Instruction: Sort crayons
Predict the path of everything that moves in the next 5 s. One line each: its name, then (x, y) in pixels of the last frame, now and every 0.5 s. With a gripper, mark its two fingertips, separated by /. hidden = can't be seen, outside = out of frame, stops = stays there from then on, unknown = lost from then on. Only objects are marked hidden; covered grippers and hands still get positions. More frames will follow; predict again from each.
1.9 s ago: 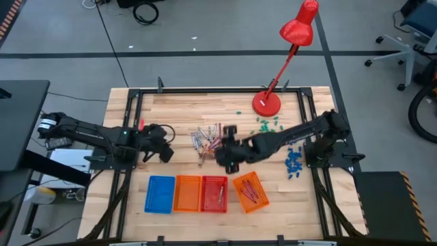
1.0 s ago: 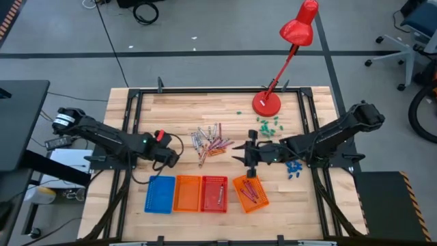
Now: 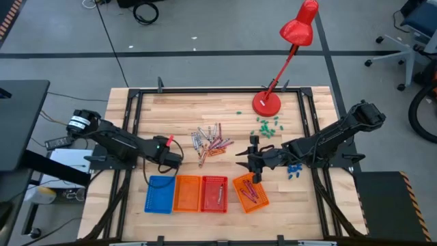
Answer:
pink crayon: hidden hidden hidden hidden hidden (229, 157) (235, 152) (238, 149) stops
robot's left gripper: (159, 155)/(164, 156) (159, 156)/(162, 157) (162, 155)/(162, 155) (182, 148)/(183, 149) (213, 152)/(213, 153) (233, 165)/(233, 166) (236, 156)/(237, 156) (238, 150)/(239, 151) stops
robot's right gripper: (236, 163)/(236, 156) (238, 167)/(237, 160) (238, 165)/(238, 158) (239, 152)/(239, 146) (251, 128)/(253, 121) (256, 123)/(259, 116) (251, 150)/(251, 144) (246, 150)/(246, 144) (241, 151)/(240, 144) (238, 147)/(238, 143) (237, 144)/(237, 143)

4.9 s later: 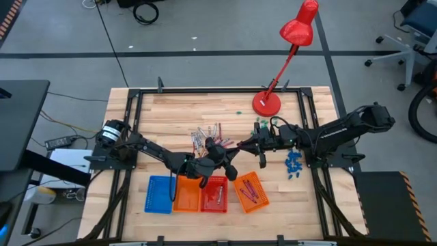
pink crayon: (240, 148) (240, 149) (247, 168) (256, 180) (255, 184) (253, 187) stops
robot's left gripper: (238, 149)/(239, 150) (237, 153)/(240, 158) (221, 151)/(224, 158) (215, 135)/(217, 141) (213, 140)/(214, 146) (195, 141)/(197, 148) (189, 137)/(192, 143) (189, 137)/(192, 144) (189, 134)/(192, 140) stops
robot's right gripper: (237, 145)/(237, 144) (237, 143)/(237, 142) (246, 170)/(246, 169) (257, 183)/(257, 182) (251, 190)/(252, 188) (238, 169)/(239, 166) (226, 141)/(228, 138) (225, 147)/(226, 143) (229, 148)/(229, 144) (232, 150)/(232, 148) (233, 150)/(233, 150)

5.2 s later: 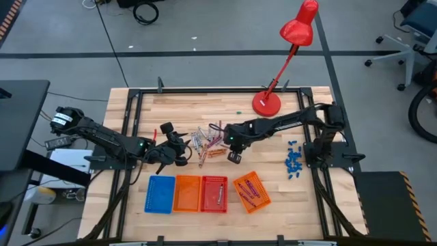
pink crayon: (227, 147) (233, 164) (244, 183) (246, 193) (245, 198) stops
robot's left gripper: (188, 134)/(191, 140) (188, 134)/(191, 140) (189, 134)/(191, 140) (189, 133)/(192, 140) (191, 136)/(194, 142) (200, 139)/(202, 146) (217, 150)/(217, 157) (215, 143)/(216, 149) (216, 136)/(217, 142) (198, 136)/(199, 142) (191, 136)/(189, 142)
robot's right gripper: (231, 151)/(232, 150) (237, 168)/(238, 167) (249, 188)/(249, 187) (257, 193)/(259, 191) (249, 184)/(252, 180) (245, 149)/(247, 145) (242, 143)/(244, 139) (240, 139)/(241, 135) stops

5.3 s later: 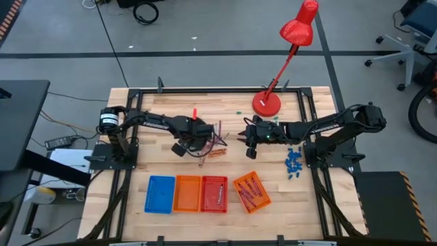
gray crayon: hidden hidden hidden hidden hidden hidden (218, 182) (218, 195) stops
robot's left gripper: (193, 135)/(189, 140) (193, 134)/(189, 138) (193, 137)/(189, 142) (189, 143)/(188, 145) (190, 146)/(189, 147) (200, 149)/(199, 150) (219, 173)/(218, 174) (220, 186)/(219, 186) (222, 184)/(217, 186) (213, 152)/(211, 156) (207, 130)/(205, 134)

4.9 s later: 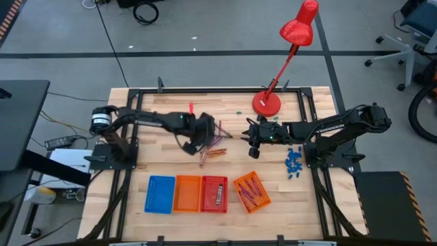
robot's left gripper: (207, 134)/(205, 138) (207, 130)/(205, 133) (207, 133)/(204, 136) (210, 133)/(207, 136) (211, 128)/(208, 131) (210, 131)/(207, 134) (208, 132)/(206, 135) (207, 133)/(206, 134) (208, 129)/(208, 130) (204, 134)/(205, 135) (209, 157)/(210, 158)
robot's right gripper: (241, 138)/(242, 134) (241, 138)/(242, 134) (241, 139)/(242, 135) (241, 139)/(242, 135) (240, 140)/(241, 136) (240, 140)/(241, 136) (240, 140)/(241, 136) (240, 141)/(241, 137) (240, 141)/(241, 137) (241, 137)/(242, 133) (240, 153)/(241, 149)

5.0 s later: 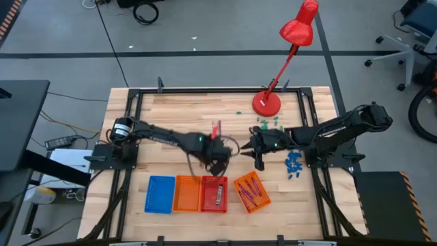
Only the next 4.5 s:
robot's left gripper: (209, 157)/(210, 158) (220, 190)/(221, 191) (217, 192)/(219, 193) (208, 170)/(212, 174) (208, 138)/(208, 144) (191, 142)/(188, 147) (195, 143)/(192, 145) (198, 145)/(194, 147) (196, 146)/(193, 147) (194, 148)/(194, 149)
robot's right gripper: (240, 153)/(241, 149) (243, 169)/(243, 164) (247, 181)/(246, 176) (247, 178)/(246, 173) (244, 170)/(243, 165) (244, 167)/(244, 162) (243, 164)/(243, 159) (245, 164)/(245, 160) stops

